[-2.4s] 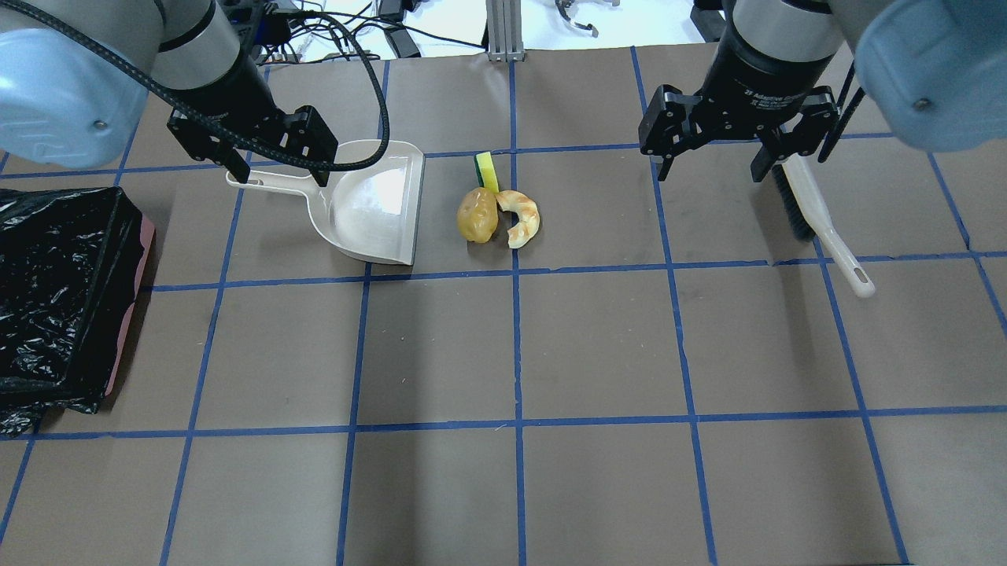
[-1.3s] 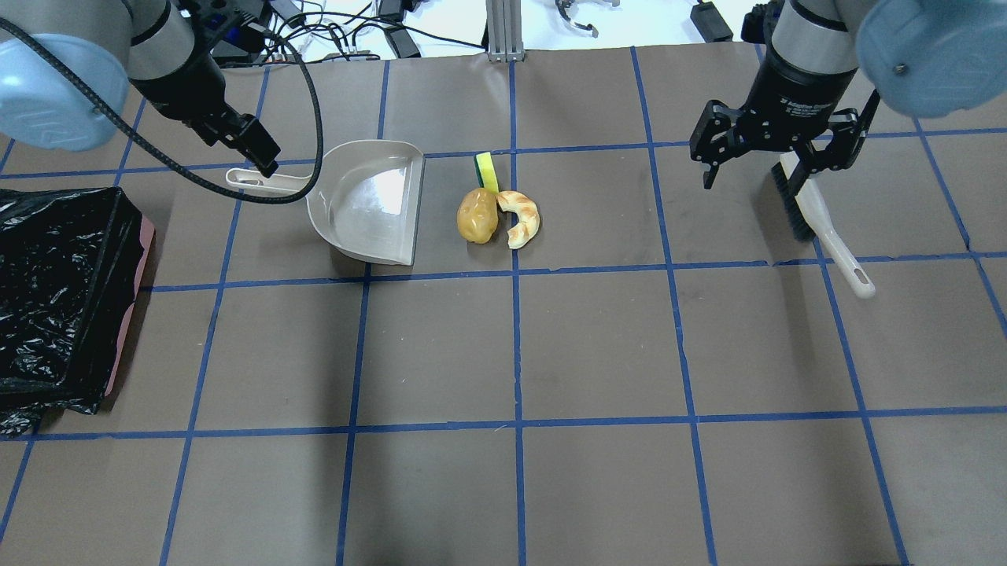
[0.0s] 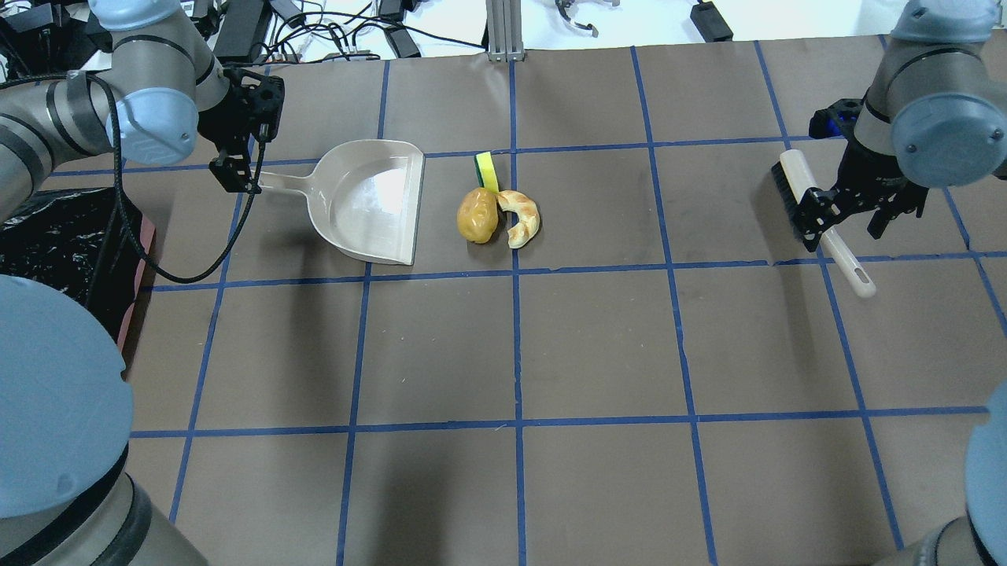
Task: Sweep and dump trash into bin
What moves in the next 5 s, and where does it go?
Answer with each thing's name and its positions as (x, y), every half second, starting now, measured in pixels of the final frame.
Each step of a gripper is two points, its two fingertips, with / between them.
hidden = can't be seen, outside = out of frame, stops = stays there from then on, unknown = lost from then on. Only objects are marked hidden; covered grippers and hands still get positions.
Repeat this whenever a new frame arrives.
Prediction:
white brush with black bristles: (818, 215) (818, 215) (818, 215) (817, 215) (816, 214) (824, 209) (825, 202) (786, 200) (684, 213) (620, 222) (593, 226)
robot's left gripper: (267, 145)/(259, 192) (267, 164)/(258, 208) (273, 168)/(266, 211) (272, 175)/(266, 217) (275, 185)/(270, 216) (274, 198)/(273, 209) stops
robot's right gripper: (807, 244)/(869, 233) (821, 264)/(877, 252) (823, 282)/(877, 272) (828, 286)/(867, 279) (840, 282)/(856, 279) (845, 278)/(863, 276) (848, 274)/(867, 271) (800, 270)/(820, 267) (692, 283)/(711, 281) (623, 291)/(641, 289) (587, 294)/(604, 291)

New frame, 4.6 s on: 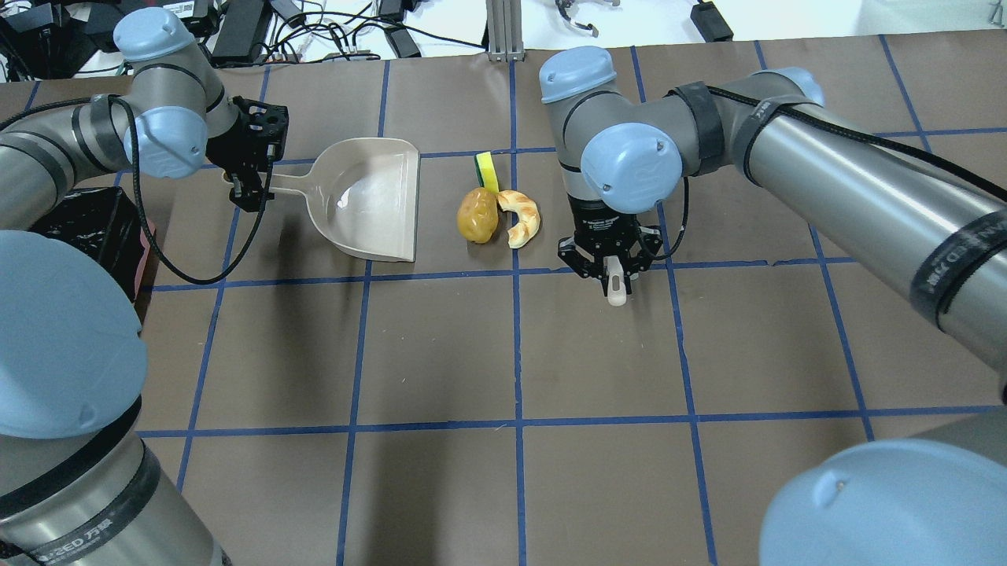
white brush with black bristles: (609, 223) (589, 226) (570, 229) (552, 231) (533, 234) (516, 238) (505, 240) (486, 242) (476, 241) (465, 241) (450, 241)
yellow-brown potato: (477, 215) (477, 215) (476, 215) (476, 215) (475, 215) hidden hidden (418, 208) (416, 208) hidden hidden
robot's right gripper: (615, 292)/(633, 291) (579, 294)/(597, 292) (562, 297)/(579, 294) (556, 300)/(573, 297) (527, 300)/(543, 299) (500, 306)/(516, 306) (480, 307)/(496, 309) (465, 308)/(481, 309) (451, 303)/(467, 305) (444, 304)/(460, 305) (432, 304)/(448, 305)

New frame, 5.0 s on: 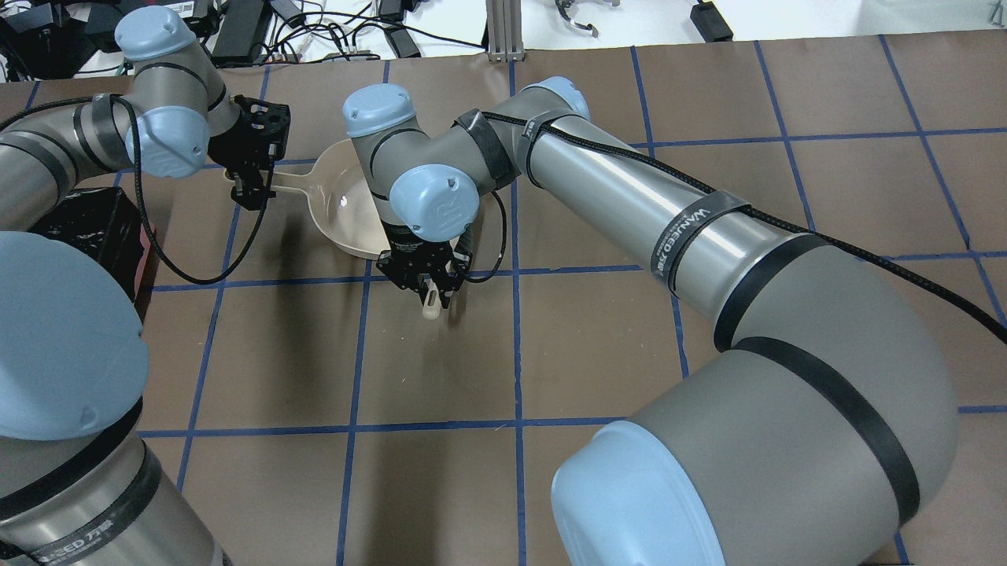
beige dustpan: (349, 197) (342, 197) (331, 196) (322, 195) (319, 193) (322, 190) (328, 189) stops
white brush with black bristles: (450, 241) (436, 241) (420, 241) (405, 241) (393, 242) (377, 240) (361, 236) (349, 232) (361, 221) (398, 204) (435, 186)
robot's left gripper: (275, 200)/(275, 204) (275, 200)/(275, 203) (276, 199)/(275, 203) (276, 199)/(276, 203) (281, 199)/(281, 203) (286, 196)/(285, 200) (296, 194)/(295, 198) stops
robot's right gripper: (431, 304)/(447, 305) (416, 304)/(431, 305) (400, 304)/(416, 305) (385, 305)/(401, 307) (366, 305)/(383, 308) (349, 302)/(366, 305) (333, 299)/(350, 303) (317, 295)/(334, 300) (308, 288)/(326, 295) (358, 281)/(375, 285) (427, 259)/(444, 261)

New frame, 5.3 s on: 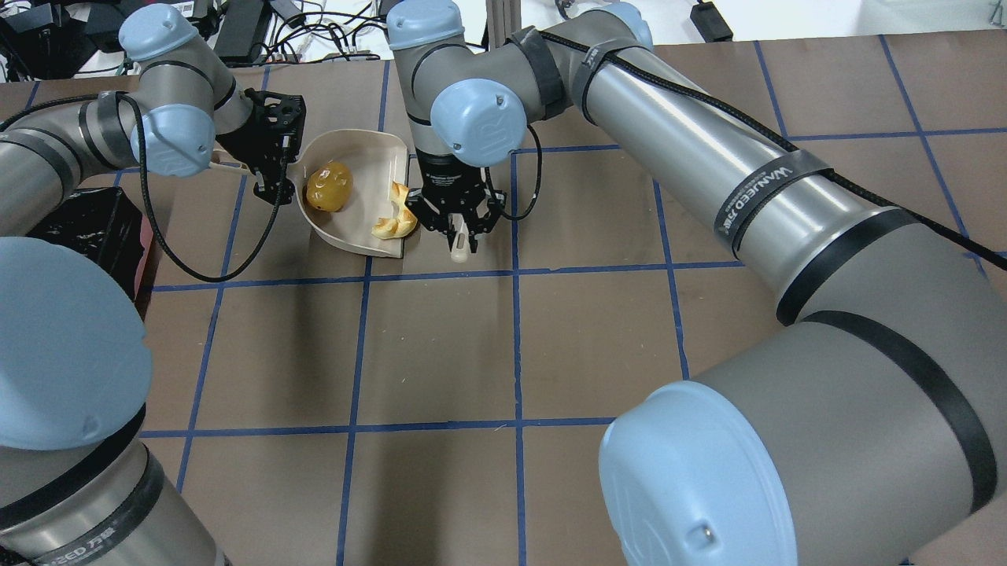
white brush with black bristles: (456, 176) (479, 170) (502, 164) (505, 166) (490, 176) (468, 191) (440, 209) (415, 219) (393, 220) (385, 218) (377, 216)
robot's right gripper: (465, 245)/(481, 245) (513, 228)/(529, 226) (520, 222)/(536, 219) (507, 236)/(523, 233) (485, 247)/(500, 245) (460, 262)/(476, 261) (437, 276)/(454, 275) (408, 287)/(424, 287) (380, 284)/(396, 287) (362, 282)/(379, 285) (355, 278)/(372, 281)

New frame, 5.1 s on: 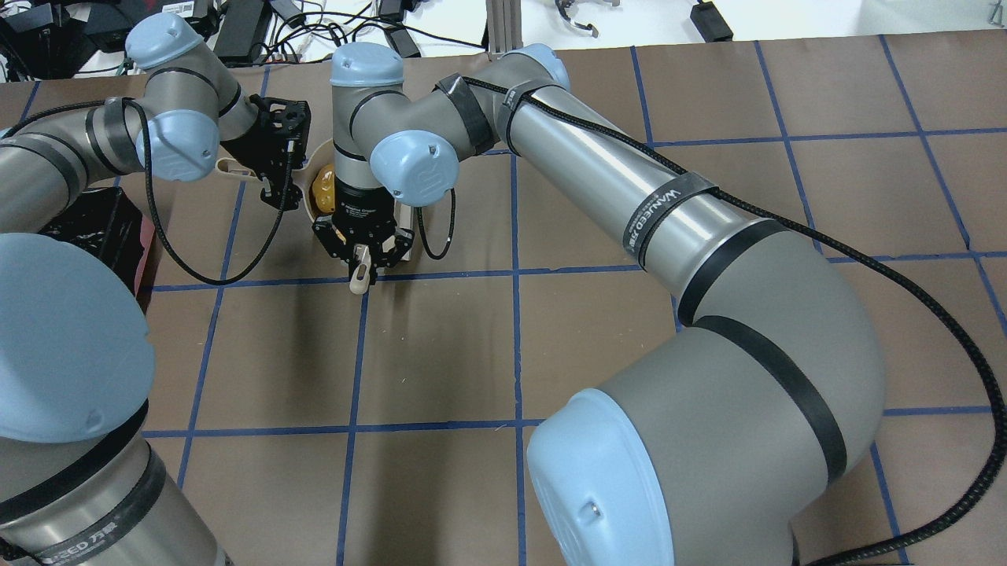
beige dustpan: (338, 193) (338, 193) (328, 187) (316, 180) (304, 173) (217, 150) (107, 157) (34, 192) (8, 231) (5, 255) (6, 261)
white brush with black bristles: (375, 215) (401, 200) (491, 192) (589, 185) (686, 179) (781, 185) (814, 189) (816, 194) (815, 200) (810, 202) (808, 203)
yellow-brown potato: (334, 190) (335, 190) (323, 186) (309, 181) (295, 175) (206, 156) (95, 165) hidden hidden hidden hidden
croissant: hidden (360, 219) (351, 213) (341, 206) (331, 199) (249, 175) (144, 183) (51, 224) (4, 264) hidden hidden
yellow-green sponge: hidden hidden hidden hidden (354, 154) (271, 128) (167, 131) (77, 167) (25, 210) (9, 234) (20, 261)
robot's left gripper: (310, 199)/(309, 203) (312, 200)/(311, 203) (314, 197)/(314, 201) (311, 196)/(311, 199) (273, 191)/(273, 195) (186, 175)/(186, 179) (77, 185)/(77, 188) outside outside outside outside
robot's right gripper: (362, 276)/(379, 279) (388, 270)/(405, 271) (457, 247)/(474, 248) (574, 244)/(592, 246) (695, 242)/(714, 243) (806, 254)/(825, 253) (833, 254)/(852, 252) (837, 258)/(856, 256) (831, 266)/(849, 264) (828, 267)/(850, 265) (816, 256)/(863, 251)

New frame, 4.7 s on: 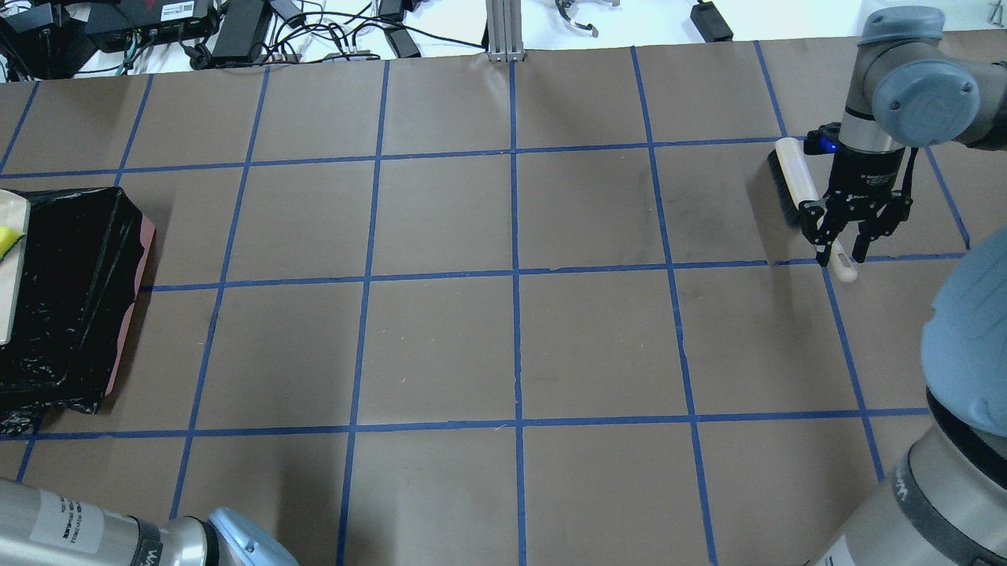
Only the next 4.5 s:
beige dustpan: (5, 264) (7, 259) (9, 254) (9, 246) (9, 235) (12, 223) (33, 199) (69, 171) (247, 162) (319, 176)
croissant: hidden hidden hidden (19, 314) (48, 314) (68, 314) (68, 314) (68, 314) (68, 314) hidden
yellow-green sponge: (5, 242) (33, 276) (61, 310) (76, 327) (76, 327) (76, 327) (76, 327) (76, 327) (76, 327) hidden
robot's left gripper: outside outside outside outside outside outside outside (53, 161)/(52, 166) (202, 169)/(201, 174) (283, 180)/(283, 185)
robot's right gripper: (823, 261)/(856, 257) (816, 255)/(864, 249) (825, 232)/(884, 225) (847, 183)/(923, 177) (776, 170)/(858, 167) (690, 162)/(776, 168) (682, 156)/(771, 163) (691, 157)/(781, 156) (714, 154)/(807, 148) (712, 148)/(805, 142)

